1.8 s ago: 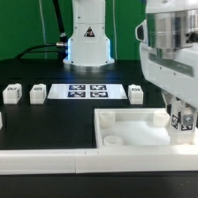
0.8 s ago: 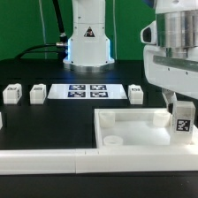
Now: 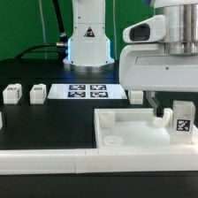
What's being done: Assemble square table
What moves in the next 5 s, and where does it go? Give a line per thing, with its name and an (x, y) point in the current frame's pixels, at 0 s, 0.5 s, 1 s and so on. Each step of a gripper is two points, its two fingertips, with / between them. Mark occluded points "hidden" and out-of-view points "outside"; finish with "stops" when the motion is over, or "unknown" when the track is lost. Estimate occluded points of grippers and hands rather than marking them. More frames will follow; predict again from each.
gripper: (164, 116)/outside (173, 117)/(191, 119) (170, 115)/(181, 121) (178, 114)/(179, 121) (179, 111)/(177, 125) (183, 106)/(182, 120) (186, 94)/(186, 107) (188, 92)/(190, 103) (193, 81)/outside (181, 86)/outside (167, 88)/outside

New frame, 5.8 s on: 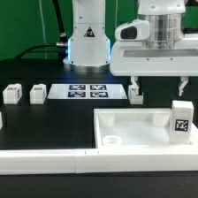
white table leg: (136, 94) (136, 94) (136, 94) (136, 94) (136, 94) (136, 94) (136, 94) (137, 94) (137, 88) (133, 71) (130, 62)
gripper: (144, 93)/(175, 93) (138, 92)/(168, 93) (123, 87)/(151, 88) (127, 88)/(154, 88) (125, 89)/(152, 89) (125, 90)/(151, 92) (126, 91)/(152, 92) (133, 91)/(145, 92) (133, 91)/(145, 92) (127, 71)/(140, 71) (124, 56)/(138, 56)

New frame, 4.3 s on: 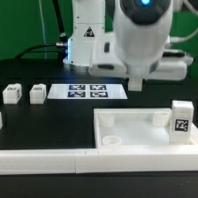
white table leg: (135, 80) (130, 58) (130, 69) (131, 63) (131, 69) (114, 98) (113, 113) (116, 117) (115, 121) stops
gripper: (130, 82)/(142, 82) (123, 56)/(137, 56) (123, 63)/(138, 62) (122, 55)/(140, 54) (120, 59)/(138, 58) (104, 84)/(123, 84) (103, 101)/(122, 101) (107, 104)/(125, 105) (106, 110)/(124, 110) (97, 110)/(133, 112) (94, 110)/(134, 112)

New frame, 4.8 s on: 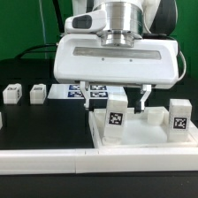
gripper: (95, 110)/(135, 112) (88, 107)/(128, 108) (92, 107)/(133, 108) (99, 111)/(139, 112) (110, 111)/(128, 113) (107, 111)/(119, 116) (113, 111)/(118, 117) (110, 111)/(142, 118) (101, 114)/(140, 116) (95, 116)/(136, 114) (106, 115)/(126, 115)

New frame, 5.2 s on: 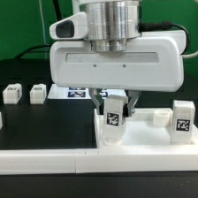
gripper: (107, 115)/(124, 116) (110, 114)/(118, 119) (112, 114)/(116, 120) (101, 114)/(132, 120) (95, 117)/(136, 117) (103, 117)/(126, 118) (105, 116)/(119, 119) (109, 113)/(111, 120) (104, 113)/(118, 126) (97, 114)/(132, 121) (95, 118)/(130, 120)

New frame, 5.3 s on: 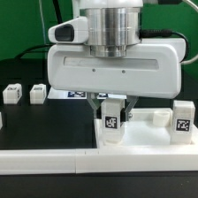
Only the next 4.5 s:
gripper: (103, 118)/(122, 120) (103, 117)/(116, 122) (114, 117)/(114, 124) (110, 113)/(126, 125) (101, 115)/(133, 123) (95, 118)/(136, 120) (106, 118)/(122, 121) (110, 116)/(115, 123) (114, 115)/(113, 125) (105, 111)/(130, 124)

